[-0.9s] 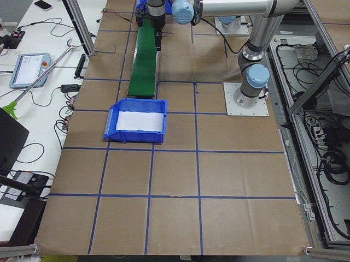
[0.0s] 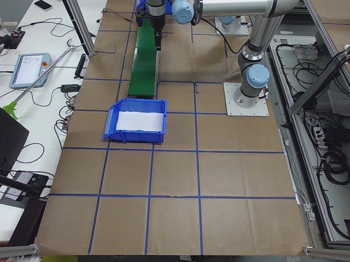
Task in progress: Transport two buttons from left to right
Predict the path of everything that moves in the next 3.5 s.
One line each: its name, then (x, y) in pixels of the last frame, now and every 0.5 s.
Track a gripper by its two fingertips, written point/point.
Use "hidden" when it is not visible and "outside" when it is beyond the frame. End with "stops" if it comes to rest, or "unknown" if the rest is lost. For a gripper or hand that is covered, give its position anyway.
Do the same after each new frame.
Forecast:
robot's right gripper: (153, 3)/outside outside outside outside outside outside stops

